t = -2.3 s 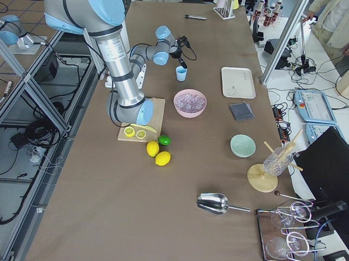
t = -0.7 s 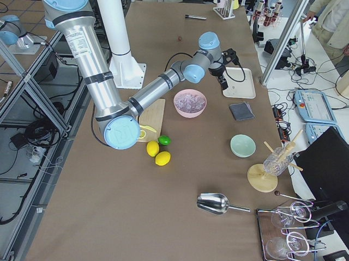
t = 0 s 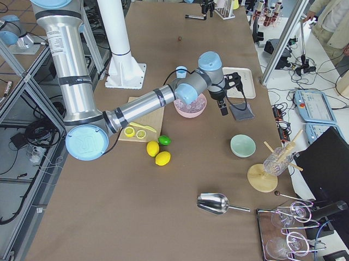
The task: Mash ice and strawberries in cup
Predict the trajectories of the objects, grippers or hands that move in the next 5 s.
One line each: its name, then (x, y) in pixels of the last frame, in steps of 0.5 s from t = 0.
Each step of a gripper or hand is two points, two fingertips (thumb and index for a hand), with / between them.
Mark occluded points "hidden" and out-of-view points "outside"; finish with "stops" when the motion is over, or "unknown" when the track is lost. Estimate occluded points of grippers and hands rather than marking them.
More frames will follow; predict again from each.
small red strawberry: (180, 39) (180, 39) (180, 39) (180, 39) (180, 39) (180, 39) (180, 39) (180, 39) (180, 39) (184, 38) (191, 37)
robot's left gripper: (209, 20)/(203, 22) (203, 25)/(195, 26) (200, 27)/(192, 27) (196, 31)/(188, 32) (191, 34)/(182, 35) (186, 36)/(177, 36) (184, 38)/(175, 38) (182, 40)/(174, 40) (179, 40)/(176, 40) (184, 40)/(181, 40) (192, 40)/(189, 39)
robot's right gripper: (220, 102)/(224, 116) (215, 115)/(218, 130) (213, 120)/(215, 135) (214, 121)/(216, 137) (214, 125)/(216, 141) (213, 127)/(214, 142) (213, 129)/(214, 144) (211, 131)/(212, 146) (208, 130)/(209, 146) stops

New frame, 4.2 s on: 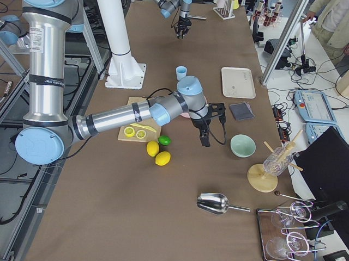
small red strawberry: (180, 39) (187, 38) (194, 37) (197, 38) (199, 40) (198, 43) (193, 52) (188, 59) (185, 64) (183, 65) (182, 67)
robot's left gripper: (180, 40)/(177, 39) (188, 40)/(184, 40) (195, 40)/(192, 40) (200, 41)/(196, 40) (202, 41)/(198, 41) (200, 46)/(197, 46) (195, 54)/(191, 54) (189, 62)/(185, 62) (186, 67)/(182, 67) (184, 68)/(180, 68) (183, 68)/(178, 68)

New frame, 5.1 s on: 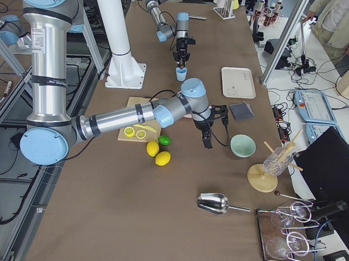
robot's left gripper: (182, 68)/(178, 68) (186, 66)/(179, 66) (202, 49)/(195, 48) (216, 28)/(210, 29) (222, 12)/(218, 13) (219, 4)/(217, 6) (213, 3)/(211, 7) (210, 4)/(209, 9) (208, 8)/(206, 13) (208, 10)/(206, 14) (208, 12)/(206, 16)
robot's right gripper: (209, 132)/(210, 147) (209, 132)/(210, 148) (210, 130)/(211, 146) (211, 128)/(212, 144) (212, 127)/(214, 142) (217, 125)/(219, 140) (218, 122)/(220, 137) (220, 119)/(223, 134) stops

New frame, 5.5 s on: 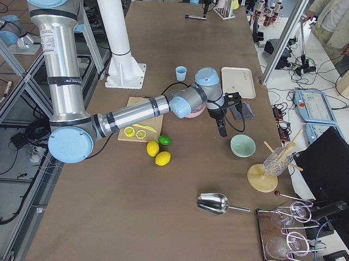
steel muddler with black tip: (196, 17) (196, 17) (196, 17) (196, 17) (196, 17) (196, 17) (198, 16) (201, 14) (212, 6) (218, 4) (220, 10)
hand on the left: (309, 20)/(304, 22) (309, 20)/(304, 22) (309, 20)/(304, 22) (309, 20)/(304, 22) (309, 20)/(304, 22) (309, 20)/(304, 22) (318, 28)/(314, 30) (328, 37)/(326, 40) (339, 28)/(338, 32) (340, 19)/(340, 22) (338, 18)/(338, 22)
robot's left gripper: (205, 15)/(203, 19) (203, 16)/(202, 20) (203, 17)/(202, 21) (203, 17)/(202, 21) (203, 17)/(202, 21) (203, 18)/(202, 21) (203, 19)/(202, 21) (207, 16)/(206, 18) (221, 6)/(220, 7) (230, 0)/(229, 1) (235, 1)/(234, 1)

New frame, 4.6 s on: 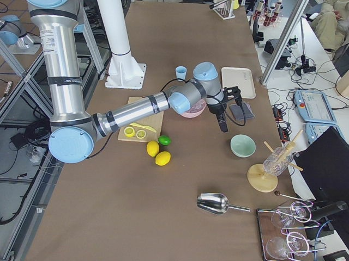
steel muddler with black tip: (220, 3) (220, 13) (219, 23) (204, 33) (194, 40) (190, 44) (186, 49) (185, 51) (187, 51) stops
hand on the left: (340, 16)/(340, 19) (337, 19)/(338, 23) (335, 23)/(335, 27) (334, 24)/(334, 28) stops
hand on the right: outside outside (332, 29)/(329, 33) (332, 30)/(328, 33) (332, 31)/(328, 34) (332, 32)/(328, 35) (332, 32)/(329, 36) (333, 33)/(330, 37) (334, 34)/(331, 38) stops
robot's left gripper: outside/(231, 0) (236, 2)/(235, 2) (233, 14)/(230, 14) (214, 24)/(211, 24) (200, 35)/(196, 34) (194, 42)/(191, 41) (192, 44)/(188, 43) (192, 43)/(188, 42) (195, 43)/(191, 42) stops
robot's right gripper: (222, 116)/(226, 131) (220, 123)/(222, 138) (220, 127)/(222, 142) (218, 131)/(219, 146) (215, 136)/(216, 152) (215, 139)/(216, 154) (215, 140)/(215, 155) stops

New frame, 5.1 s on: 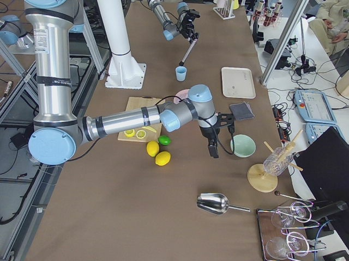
steel muddler with black tip: (188, 52) (189, 53) (190, 54) (191, 54) (193, 54) (192, 55) (192, 56) (192, 56) (192, 57) stops
robot's left gripper: (195, 45)/(192, 44) (195, 46)/(191, 45) (195, 46)/(192, 45) (198, 48)/(194, 47) (200, 48)/(197, 47) (200, 49)/(196, 48) (199, 49)/(195, 48) (199, 49)/(196, 48) (199, 50)/(196, 50) (198, 51)/(195, 50) (197, 53)/(194, 52)

